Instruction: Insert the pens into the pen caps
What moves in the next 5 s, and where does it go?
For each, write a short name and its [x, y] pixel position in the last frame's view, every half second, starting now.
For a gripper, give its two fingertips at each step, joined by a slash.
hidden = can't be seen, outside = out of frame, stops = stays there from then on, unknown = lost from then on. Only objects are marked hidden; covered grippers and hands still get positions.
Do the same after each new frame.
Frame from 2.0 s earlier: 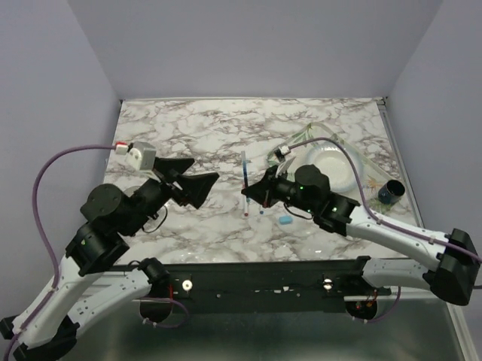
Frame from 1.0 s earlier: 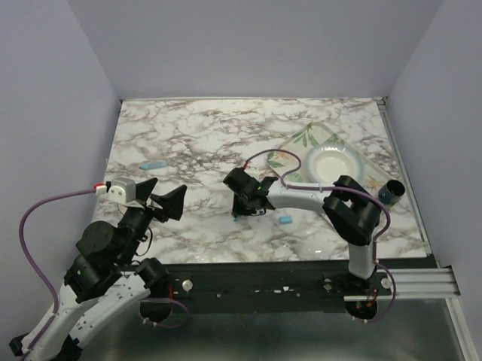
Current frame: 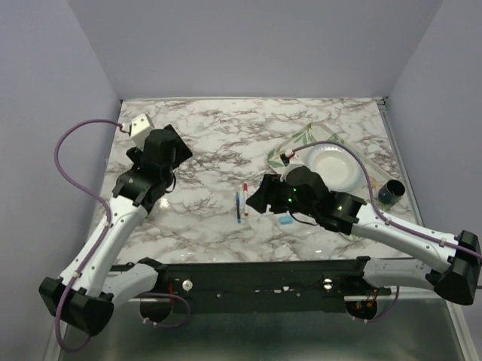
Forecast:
light blue highlighter: hidden [154, 165] [154, 165] hidden hidden [175, 170] [213, 168] [227, 173] [230, 179] [230, 180] [231, 189]
robot's left gripper: [159, 159]/[183, 145] [157, 164]/[160, 145] [158, 160]/[159, 146] [158, 173]/[158, 161] [159, 171]/[159, 166] [175, 175]/[178, 171] [215, 173]/[219, 172] [227, 181]/[231, 181] [230, 183]/[234, 183] [230, 183]/[234, 184] [230, 188]/[241, 193]
robot's right gripper: [247, 201]/[263, 200] [259, 202]/[275, 199] [264, 197]/[281, 193] [263, 196]/[280, 192] [263, 196]/[280, 192] [259, 188]/[276, 185] [256, 163]/[273, 163] [237, 167]/[251, 167] [224, 166]/[236, 166] [227, 168]/[229, 168] [228, 179]/[228, 179]

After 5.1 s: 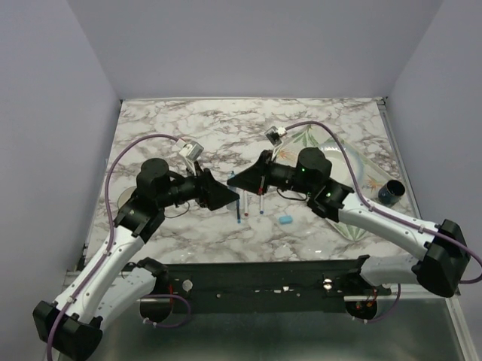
light blue highlighter: [231, 191] [232, 191] [230, 183] [219, 176] [203, 173] [193, 171] [193, 171] [194, 171] [202, 174] [211, 177] [211, 177]
light blue highlighter cap: [285, 220] [285, 220] [285, 220] [285, 220] [285, 220] [285, 220] hidden hidden hidden [246, 146] [218, 145]
robot's left gripper: [230, 188]/[240, 195] [240, 198]/[241, 201] [240, 197]/[240, 197] [220, 184]/[221, 185] [202, 178]/[204, 179] [201, 179]/[203, 179] [200, 178]/[202, 179] [200, 178]/[201, 178] [210, 182]/[212, 183] [217, 186]/[218, 187] [217, 186]/[218, 187]
robot's right gripper: [229, 181]/[229, 181] [231, 180]/[231, 180] [229, 178]/[235, 173] [260, 182]/[275, 176] [278, 213]/[281, 198] [285, 226]/[285, 212] [283, 226]/[283, 216] [281, 219]/[281, 213] [269, 163]/[274, 159] [240, 137]/[245, 138] [217, 138]/[222, 140]

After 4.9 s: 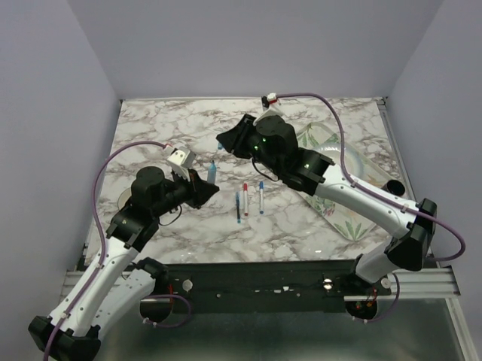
light blue highlighter: [211, 177] [211, 177] [211, 177] [210, 180] [209, 184] [212, 189] [217, 185] [219, 180] [213, 172] [217, 188] [219, 202]
light blue highlighter cap: [220, 144] [213, 149] [211, 158] [212, 164] hidden [215, 173] [220, 168] [222, 163] [213, 156] [217, 175] [220, 192]
robot's left gripper: [217, 186]/[218, 187] [217, 186]/[218, 187] [216, 186]/[218, 187] [216, 188]/[217, 189] [214, 191]/[216, 192] [217, 198]/[218, 199] [221, 192]/[222, 193] [224, 190]/[226, 190] [219, 178]/[221, 179] [222, 188]/[224, 189] [223, 213]/[225, 212]
robot's right gripper: [219, 137]/[224, 139] [210, 141]/[215, 143] [208, 152]/[214, 153] [208, 159]/[213, 159] [206, 165]/[212, 165] [210, 175]/[215, 174] [214, 171]/[220, 170] [219, 168]/[225, 168] [222, 178]/[241, 174] [254, 191]/[274, 186] [267, 193]/[287, 189]

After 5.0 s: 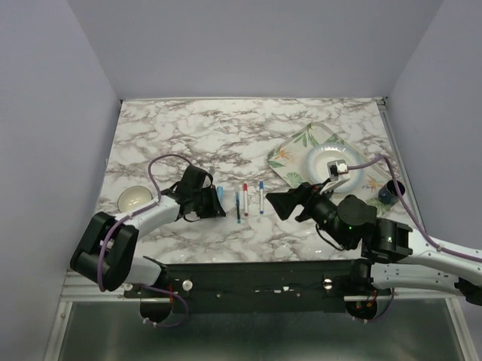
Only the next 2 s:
robot's left gripper: [223, 214]/[225, 213] [220, 212]/[230, 210] [213, 168]/[233, 171] [210, 175]/[229, 185] [208, 171]/[227, 184]
robot's right gripper: [268, 193]/[288, 189] [269, 194]/[289, 190] [274, 197]/[297, 195] [295, 187]/[317, 187] [289, 189]/[313, 188]

